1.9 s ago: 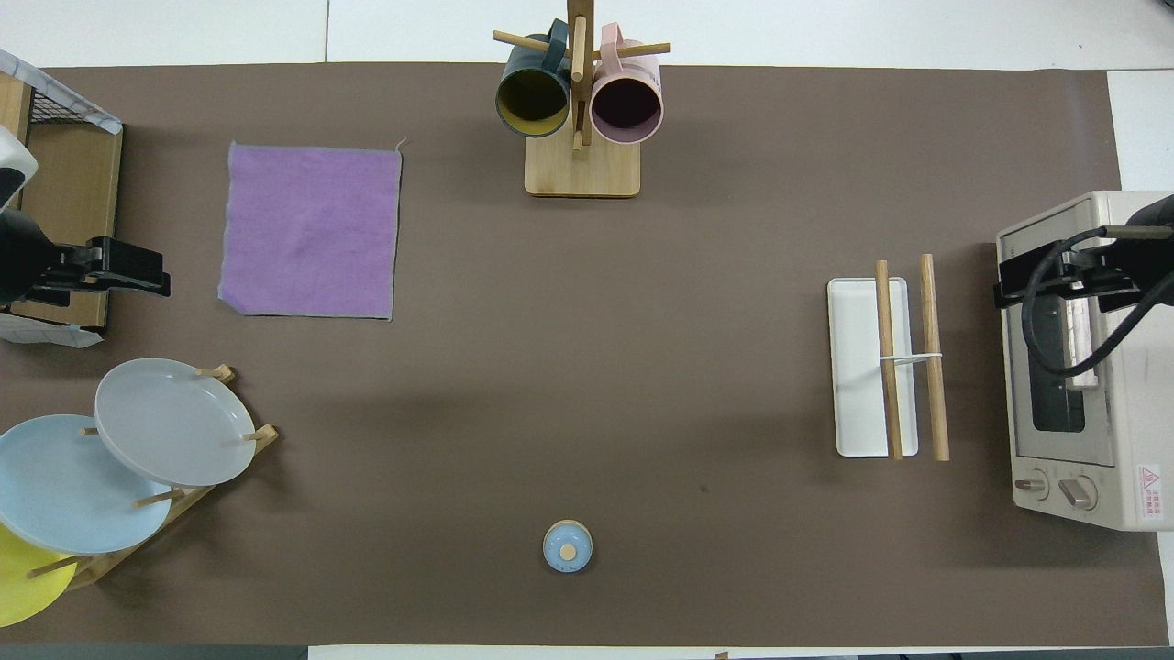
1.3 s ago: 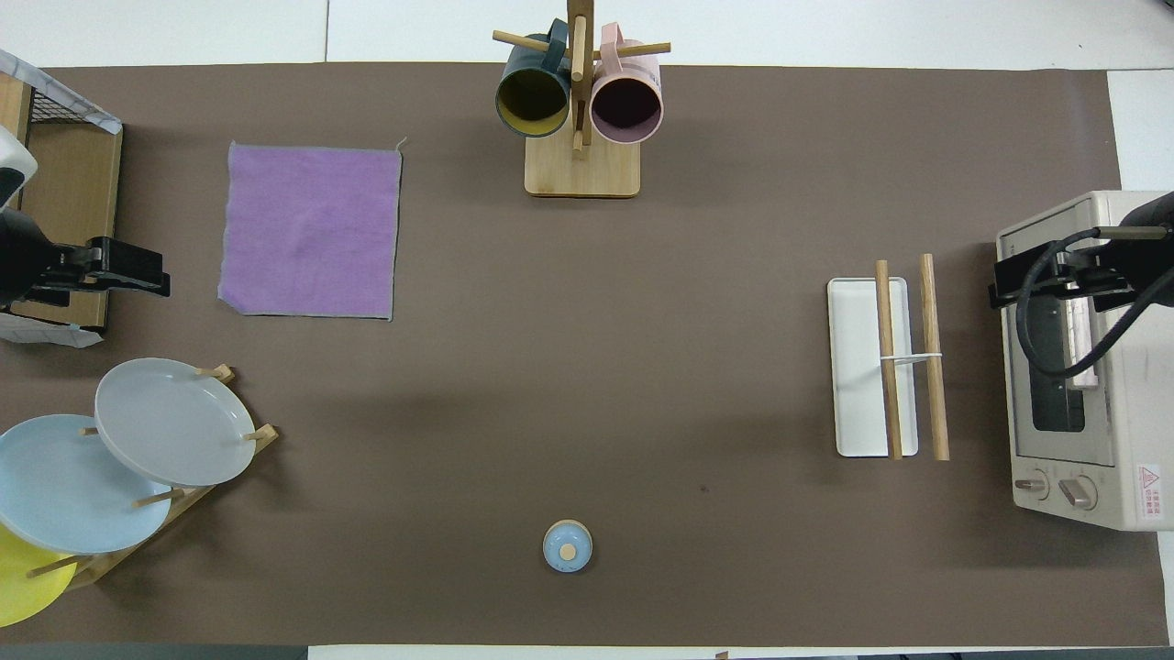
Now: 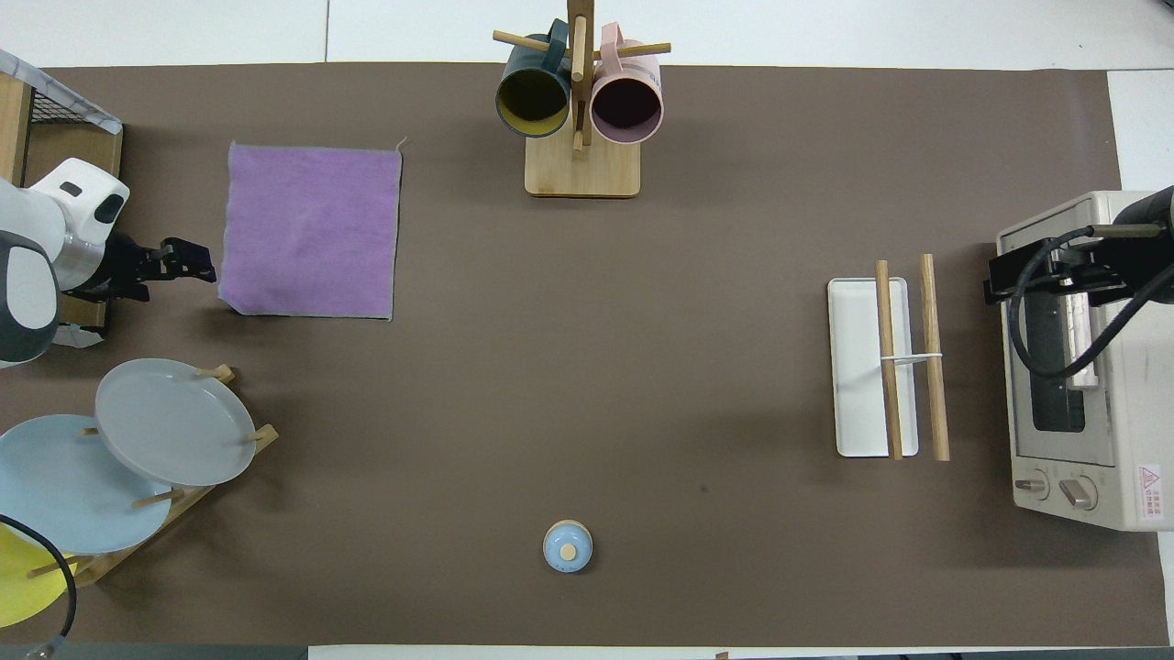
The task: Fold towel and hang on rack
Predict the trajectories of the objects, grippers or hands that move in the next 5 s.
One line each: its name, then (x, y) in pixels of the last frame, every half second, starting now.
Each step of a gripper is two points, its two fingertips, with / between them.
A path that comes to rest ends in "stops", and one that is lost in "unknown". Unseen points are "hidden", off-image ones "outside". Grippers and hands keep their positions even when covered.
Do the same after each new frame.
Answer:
purple and grey towel: (312, 231) (312, 231) (312, 231) (312, 231) (313, 231) (343, 232) (365, 242) stops
robot's left gripper: (205, 272)/(144, 291) (226, 270)/(183, 286) (229, 281)/(201, 292) (220, 288)/(219, 289) (217, 290)/(216, 290) (303, 267)/(302, 267) (394, 300)/(391, 300) (373, 277)/(319, 288) (338, 273)/(281, 288) (356, 276)/(308, 290) (346, 281)/(325, 287)
robot's right gripper: (1090, 294)/(992, 292) (1090, 294)/(991, 292) (1089, 294)/(990, 292) (1088, 294)/(989, 292) (1088, 294)/(989, 292) (1088, 294)/(989, 292) (1088, 294)/(989, 292) (1087, 294)/(988, 292) (1061, 294)/(965, 294) (953, 306)/(874, 278) (802, 336)/(757, 254)

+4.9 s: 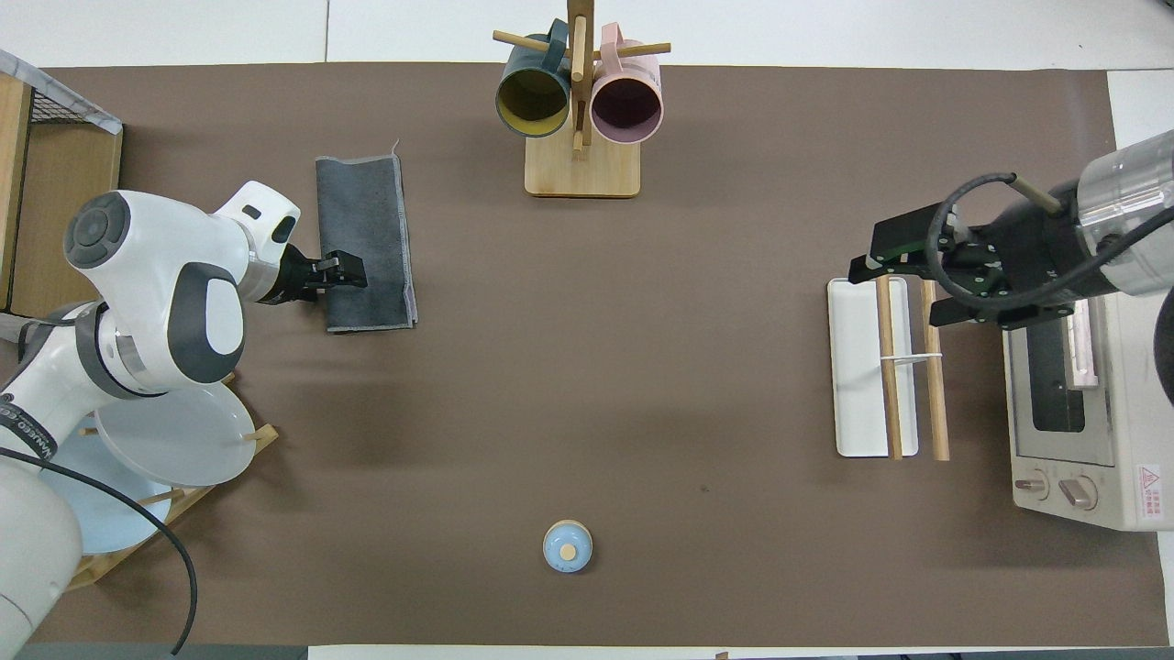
purple and grey towel: (365, 244) (363, 245) (348, 256) (363, 276) (405, 300) (427, 316) (426, 320) (423, 316) (422, 313) (503, 304) (643, 316)
robot's left gripper: (350, 279)/(320, 288) (337, 284)/(336, 285) (315, 253)/(314, 254) (339, 251)/(338, 253) (388, 267)/(388, 269) (401, 282)/(401, 284) (400, 282)/(400, 283) (399, 281)/(400, 283) (399, 280)/(400, 282) (393, 249)/(387, 309) (274, 223)/(227, 294)
robot's right gripper: (837, 329)/(782, 258) (700, 354)/(676, 257) (604, 352)/(595, 256) (513, 347)/(523, 253) (436, 352)/(460, 261) (433, 324)/(459, 235) (421, 312)/(438, 227) (418, 276)/(421, 253) (422, 267)/(423, 265) (483, 274)/(482, 272) (654, 294)/(653, 293)

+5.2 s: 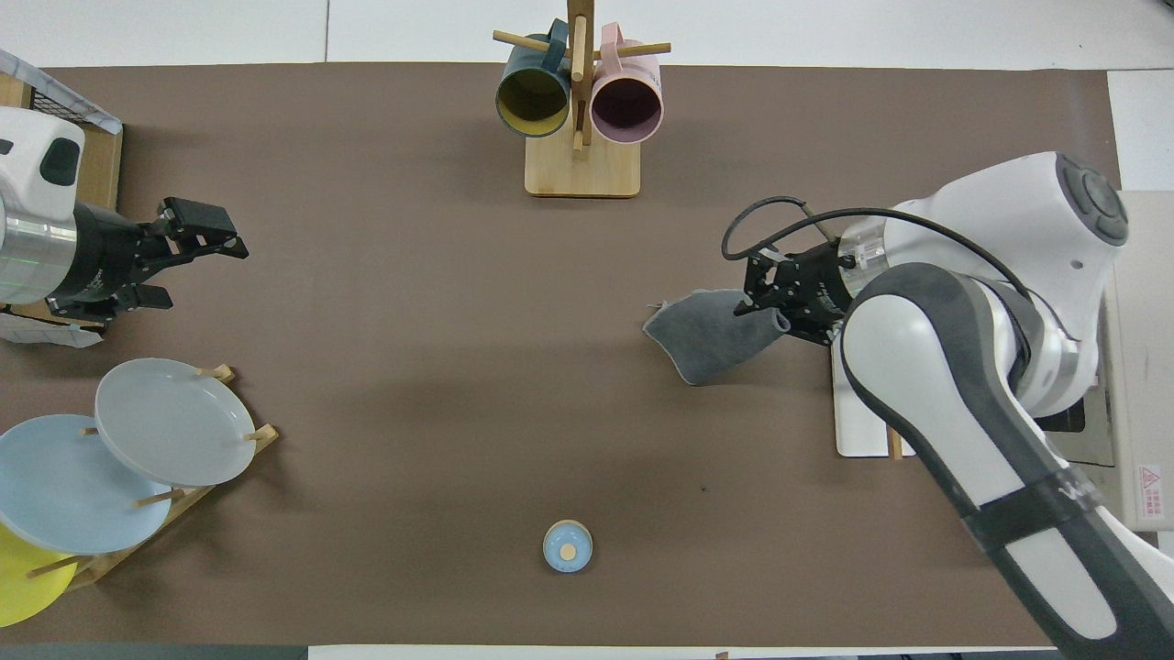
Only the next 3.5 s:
purple and grey towel: (712, 334) (862, 351) (906, 346) (920, 342) (900, 344) stops
robot's left gripper: (231, 245)/(161, 293) (187, 288)/(94, 298) (179, 286)/(84, 294) (173, 291)/(79, 299) stops
robot's right gripper: (741, 312)/(740, 311) (922, 334)/(921, 333) (979, 337)/(977, 337) (995, 337)/(975, 334) (1053, 325)/(973, 316) (1145, 308)/(1046, 300) (1130, 309)/(1031, 304) (1148, 311)/(1048, 304)

